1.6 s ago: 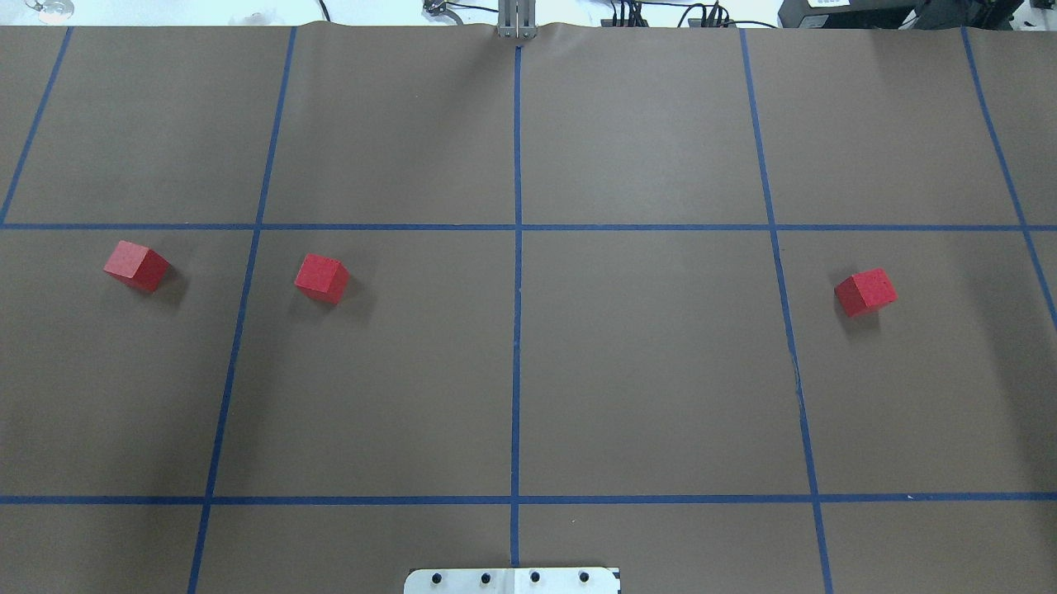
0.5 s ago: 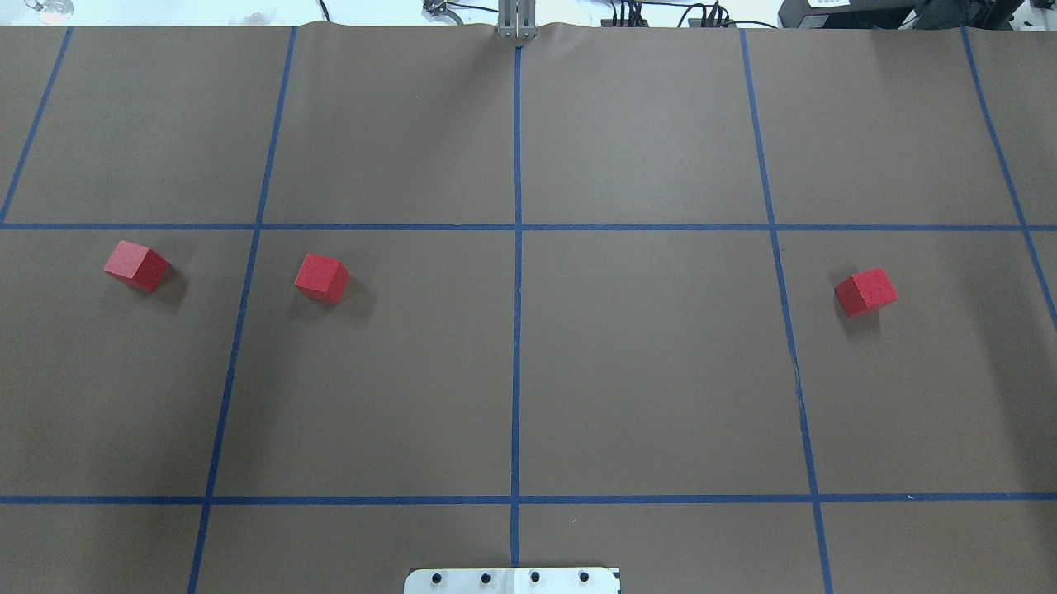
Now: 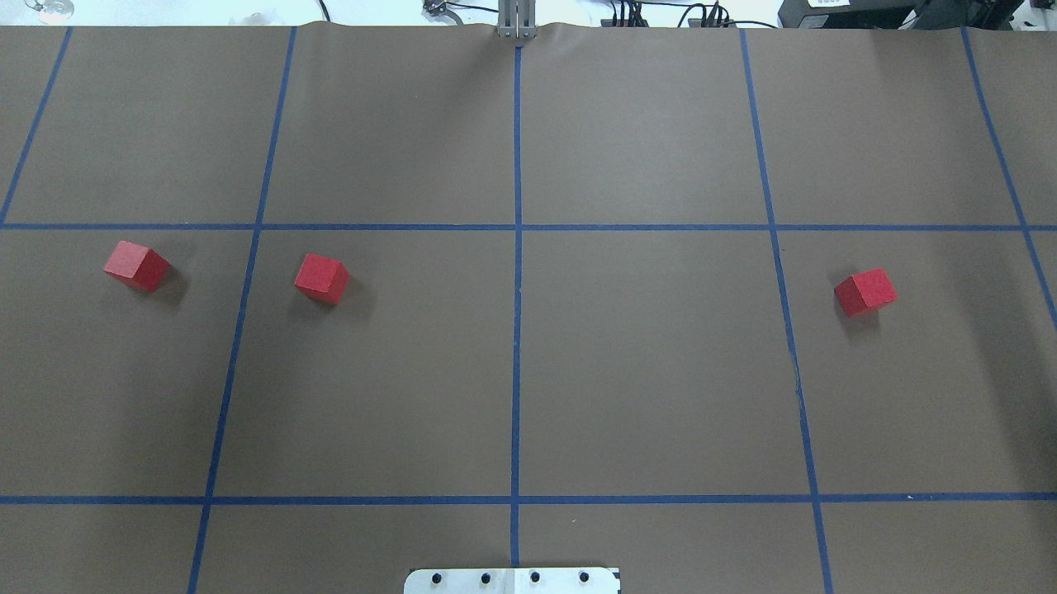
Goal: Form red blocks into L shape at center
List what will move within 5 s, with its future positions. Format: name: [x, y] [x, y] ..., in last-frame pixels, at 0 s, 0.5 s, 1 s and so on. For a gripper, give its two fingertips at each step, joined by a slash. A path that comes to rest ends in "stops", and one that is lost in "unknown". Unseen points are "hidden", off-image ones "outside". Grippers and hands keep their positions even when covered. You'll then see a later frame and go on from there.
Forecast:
red cube: [865, 292] [865, 292] [865, 292] [865, 292] [865, 292] [865, 292] [858, 289] [795, 246] [706, 273] [617, 300] [530, 327]
robot's right gripper: outside outside [1006, 221]/outside [887, 254]/[942, 238] [855, 281]/[909, 267] [850, 296]/[901, 281] [849, 295]/[879, 286] [785, 253]/[816, 246] [644, 260]/[680, 259] [535, 301]/[571, 302] [512, 337]/[548, 338]

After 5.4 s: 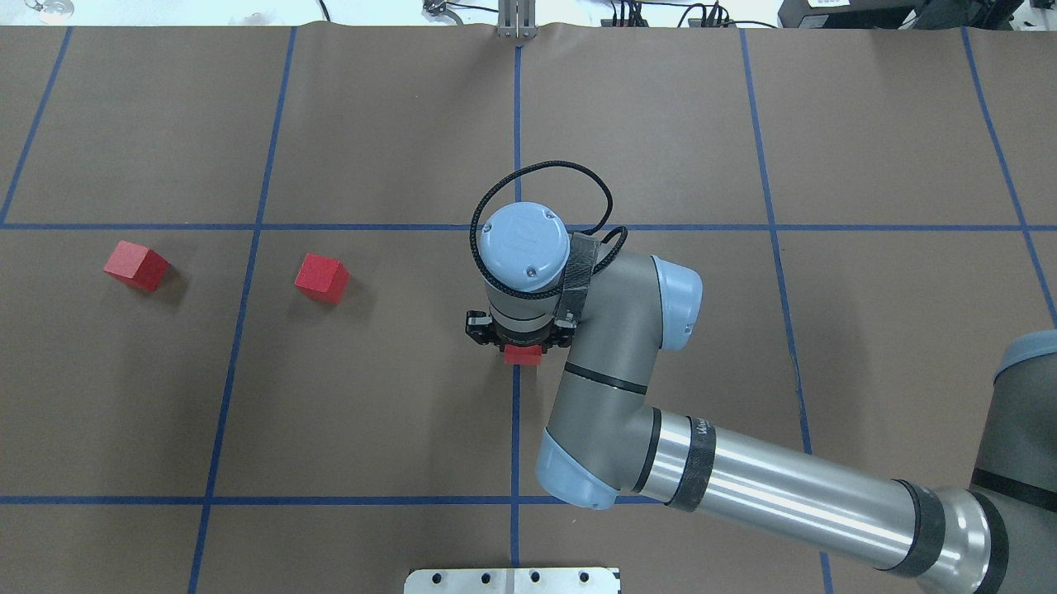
robot's left gripper: outside outside outside outside outside outside outside/[14, 154] [146, 176]/[196, 194] [247, 209]/[301, 228] [291, 252]/[344, 271] [298, 262]/[350, 279]
robot's right gripper: [508, 345]/[544, 346] [506, 348]/[541, 349] [502, 351]/[537, 351] [500, 353]/[536, 354] [487, 355]/[548, 356] [496, 312]/[560, 314] [592, 226]/[658, 224] [758, 188]/[825, 178] [868, 183]/[935, 169] [910, 188]/[977, 172] [915, 190]/[983, 174]

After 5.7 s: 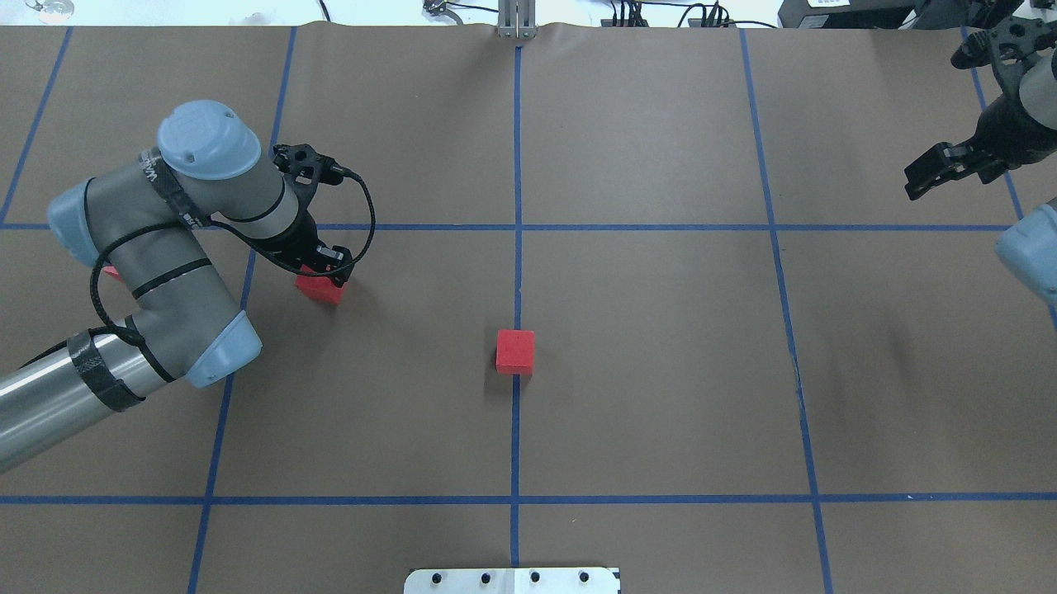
red cube: [322, 280] [357, 262] [439, 260] [492, 280] [508, 297] [511, 304] [513, 311] [515, 314] stops
robot's left gripper: [311, 273]/[342, 283] [347, 255]/[379, 263] [425, 253]/[459, 258] [485, 271]/[520, 274] [497, 297]/[532, 300] [495, 306]/[530, 308] [497, 308]/[532, 310] [500, 312]/[535, 314] [502, 315]/[537, 317] stops
robot's right gripper: [915, 190]/[983, 174] [931, 183]/[998, 168] [1012, 197]/outside [1054, 210]/outside stops

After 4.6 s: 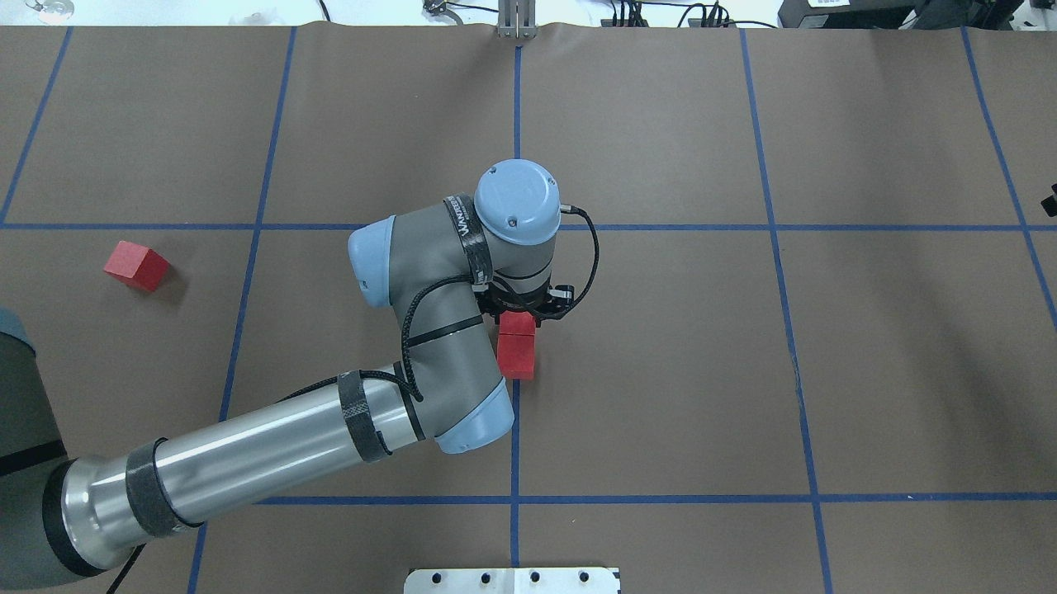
robot's left gripper: [503, 319]/[538, 321] [504, 318]/[539, 321] [503, 317]/[538, 320] [502, 318]/[537, 321] [502, 318]/[537, 321] [505, 319]/[539, 322] [502, 319]/[542, 322] [494, 302]/[557, 307] [384, 269]/[445, 284] [212, 223]/[266, 251] [92, 203]/[141, 237]
robot's right gripper: [1055, 205]/outside [1054, 204]/outside [1054, 203]/outside [1054, 203]/outside [1054, 203]/outside [1054, 203]/outside [1054, 203]/outside [1054, 204]/outside outside outside outside

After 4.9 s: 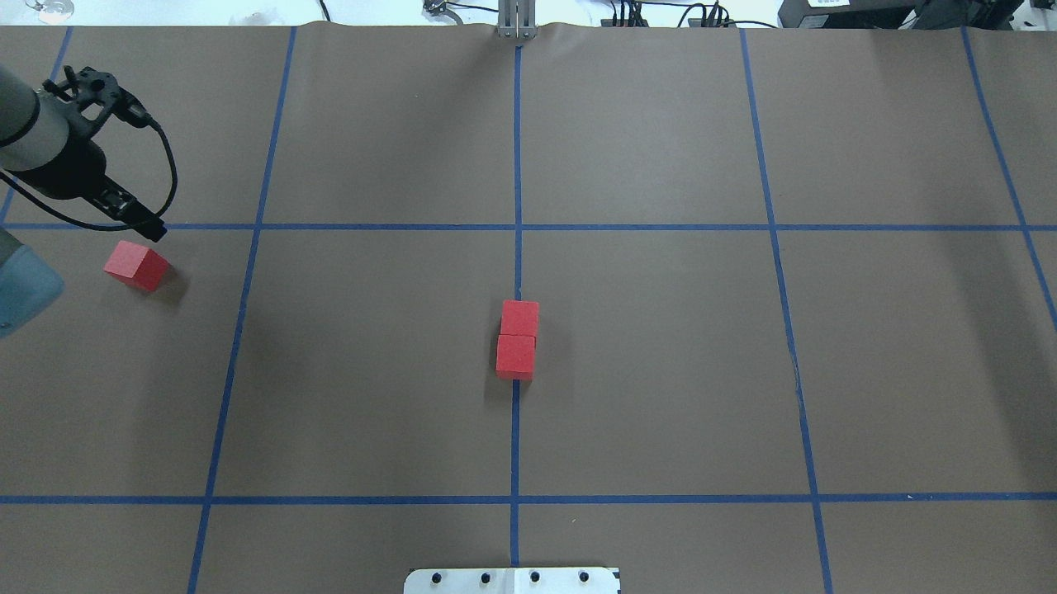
red cube: [137, 266] [137, 266] [137, 266] [137, 266] [137, 266] [137, 266] [137, 266] [137, 266] [166, 238] [212, 214] [257, 209]
robot's left gripper: [118, 205]/[167, 239] [69, 215]/[118, 244] [85, 223]/[135, 242] [97, 231]/[147, 246] [111, 250]/[161, 264] [110, 255]/[160, 269] [107, 260]/[152, 273] [120, 264]/[149, 273] [142, 241]/[171, 252] [187, 199]/[215, 212] [246, 202]/[270, 220]

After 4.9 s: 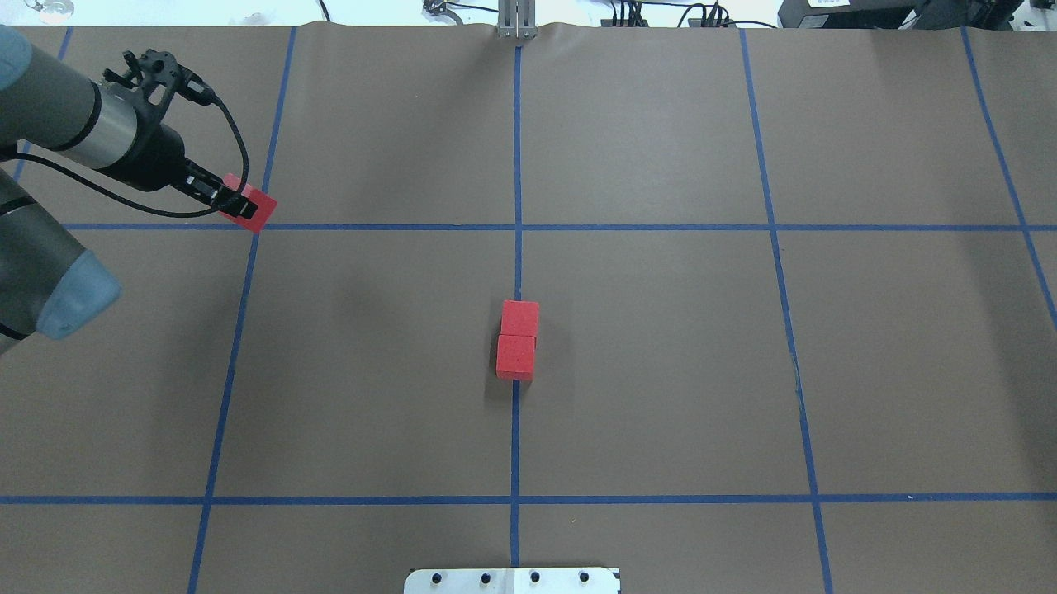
red cube: [246, 203] [283, 223] [320, 242] [363, 257] [427, 267] [466, 279] [469, 295] [477, 317] [483, 327] stops
robot's left gripper: [224, 196]/[250, 212] [288, 219]/[306, 240] [307, 225]/[319, 252] [352, 246]/[358, 278] [430, 254]/[432, 288] [464, 257]/[463, 290] [467, 272]/[465, 304] [478, 302]/[477, 335] [483, 312]/[482, 345] stops

